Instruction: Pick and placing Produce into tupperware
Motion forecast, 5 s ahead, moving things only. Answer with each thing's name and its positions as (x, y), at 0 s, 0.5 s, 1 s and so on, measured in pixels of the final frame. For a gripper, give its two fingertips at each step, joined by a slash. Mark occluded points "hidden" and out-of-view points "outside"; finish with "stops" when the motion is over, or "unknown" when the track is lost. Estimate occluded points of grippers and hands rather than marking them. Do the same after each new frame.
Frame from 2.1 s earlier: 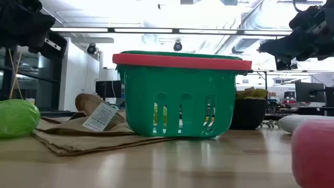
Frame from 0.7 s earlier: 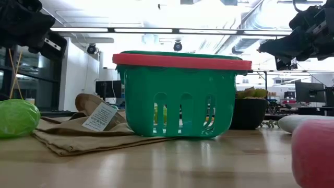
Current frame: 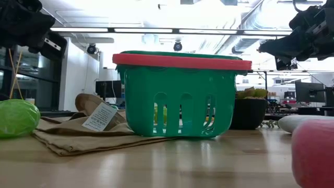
robot's left gripper: (53, 21)/(53, 21) (53, 21)/(53, 21) (58, 18)/(58, 18) (78, 18)/(78, 18) (86, 34)/(86, 34) (85, 29)/(85, 29) (83, 27)/(83, 27) (83, 36)/(83, 36) stops
robot's right gripper: (260, 50)/(260, 50) (260, 51)/(260, 51) (258, 48)/(258, 48) (263, 14)/(263, 14) (244, 11)/(244, 11) (250, 21)/(250, 21) (304, 32)/(304, 32) outside outside outside outside

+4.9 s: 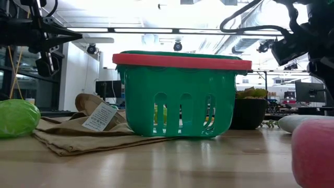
red toy strawberry: hidden hidden hidden hidden hidden hidden (329, 61) (312, 16) hidden hidden hidden
robot's right gripper: outside outside outside outside outside outside outside (305, 4)/(302, 19) outside outside outside

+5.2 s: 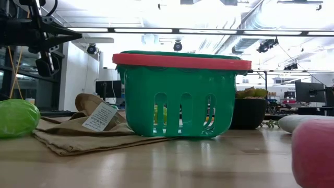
robot's right gripper: outside outside outside outside (185, 15)/(184, 24) (183, 36)/(181, 45) (186, 52)/(184, 60) (185, 78)/(183, 85) (179, 82)/(177, 89) (178, 100)/(176, 105) (179, 105)/(177, 111)

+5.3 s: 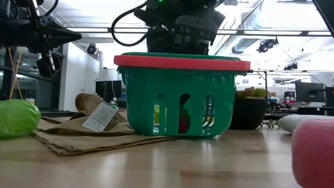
robot's left gripper: (82, 37)/(82, 37) (83, 37)/(82, 37) (81, 10)/(81, 10) outside outside outside outside (26, 24)/(10, 5) (30, 46)/(6, 11) (53, 42)/(33, 8) (23, 32)/outside
robot's right gripper: (179, 103)/(177, 111) (162, 51)/(162, 63) outside outside outside outside (255, 22)/(255, 23) (254, 23)/(253, 30) (257, 27)/(256, 35) stops

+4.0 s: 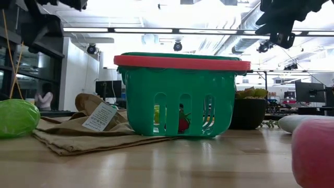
robot's left gripper: (30, 46)/(6, 11) (53, 42)/(33, 8) (23, 32)/outside (29, 48)/outside (30, 71)/outside (24, 96)/outside (41, 104)/(14, 100) (42, 106)/(12, 101) (33, 114)/outside (29, 123)/outside (31, 127)/outside

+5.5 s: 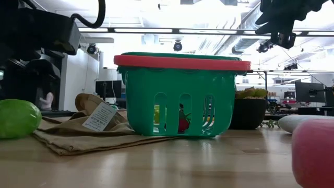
light green toy vegetable: (13, 119) (13, 119) (13, 119) (14, 119) (14, 119) (13, 119) (13, 119) (14, 110) (23, 72) (58, 24) (129, 15)
robot's left gripper: (33, 127)/outside (32, 127)/outside (33, 127)/(0, 128) (31, 127)/(4, 128) (30, 127)/(4, 128) (29, 127)/(3, 128) (29, 127)/(3, 128) (27, 124)/outside (34, 94)/(3, 82) (75, 32)/(56, 3) (151, 11)/outside

